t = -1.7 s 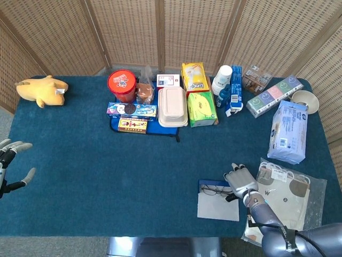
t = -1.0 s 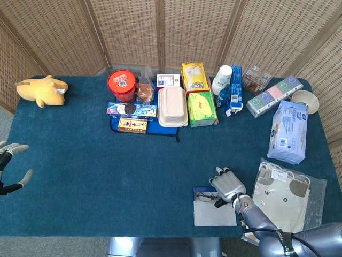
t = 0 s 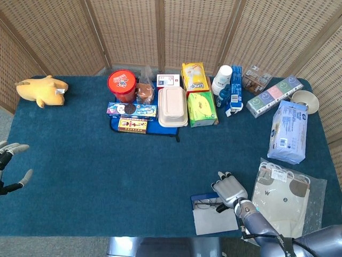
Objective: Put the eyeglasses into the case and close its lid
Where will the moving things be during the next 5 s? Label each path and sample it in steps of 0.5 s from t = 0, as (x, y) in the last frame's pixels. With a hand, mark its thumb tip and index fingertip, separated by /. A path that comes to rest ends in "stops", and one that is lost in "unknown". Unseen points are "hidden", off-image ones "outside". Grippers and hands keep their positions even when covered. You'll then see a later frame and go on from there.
blue eyeglasses case: (215, 213) (214, 216) (213, 220) (212, 223) stops
black-framed eyeglasses: (212, 203) (213, 207) (212, 211) (211, 214) stops
left robot hand: (32, 170)/(28, 146) (33, 170)/(30, 147) (32, 171)/(29, 147) (32, 171)/(29, 148) (31, 172)/(28, 148) (30, 170)/(27, 146) (28, 166)/(23, 142) (24, 160)/(18, 136) (19, 154)/(13, 130) (16, 151)/(9, 127) (14, 152)/(7, 128)
right robot hand: (216, 209)/(212, 186) (218, 214)/(214, 190) (217, 218)/(212, 194) (217, 221)/(211, 197) (215, 221)/(209, 197) (212, 212)/(212, 188) (216, 209)/(216, 181) (227, 211)/(222, 179) (237, 212)/(228, 180) (242, 217)/(230, 186) (243, 226)/(228, 196)

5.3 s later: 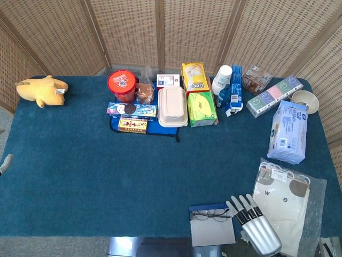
blue eyeglasses case: (212, 224) (212, 224) (212, 224) (212, 224) (212, 224) (212, 224) (212, 224) (212, 224) (211, 223) (209, 219) (207, 214)
black-framed eyeglasses: (211, 215) (211, 215) (211, 215) (211, 215) (211, 215) (211, 215) (211, 215) (211, 215) (210, 214) (208, 210) (206, 206)
left robot hand: (11, 155)/(4, 130) (6, 158)/(1, 134) (3, 162)/(0, 137) outside outside outside outside outside outside outside outside
right robot hand: (242, 232)/(227, 202) (243, 239)/(229, 209) (244, 245)/(231, 217) (238, 249)/(224, 220) (233, 249)/(219, 221) (229, 247)/(216, 215) (227, 246)/(215, 213) (225, 245)/(213, 213) (223, 245)/(212, 211) (220, 240)/(210, 206) (216, 234)/(206, 203)

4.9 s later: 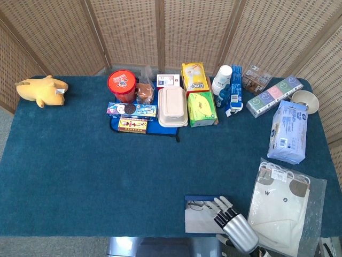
blue eyeglasses case: (207, 215) (207, 213) (207, 212) (207, 211) (207, 210) (206, 209) (205, 207) (205, 198) (204, 191) stops
black-framed eyeglasses: (206, 206) (206, 206) (206, 206) (206, 206) (206, 206) (206, 205) (205, 204) (205, 198) (204, 191) hidden hidden
right robot hand: (216, 235)/(207, 202) (214, 232)/(205, 203) (210, 229)/(203, 203) (209, 227)/(203, 203) (207, 226)/(203, 204) (206, 224)/(203, 205) (204, 220)/(201, 202) (203, 208)/(200, 191) (203, 199)/(200, 182) (204, 194)/(199, 183) (205, 189)/(197, 174)

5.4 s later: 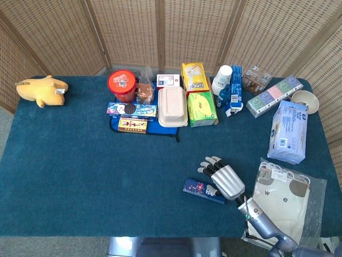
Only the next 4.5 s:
blue eyeglasses case: (205, 191) (205, 191) (205, 191) (206, 188) (207, 181) (208, 177) (206, 164) stops
left robot hand: outside outside outside outside outside outside outside outside (7, 175)/(0, 149) (15, 184)/(2, 156)
right robot hand: (207, 186)/(198, 170) (200, 197)/(189, 179) (199, 201)/(183, 178) (203, 198)/(188, 176) (207, 191)/(195, 172) (206, 186)/(196, 169) (204, 173)/(194, 156) (204, 171)/(191, 149) (211, 170)/(199, 143) (235, 167)/(229, 142)

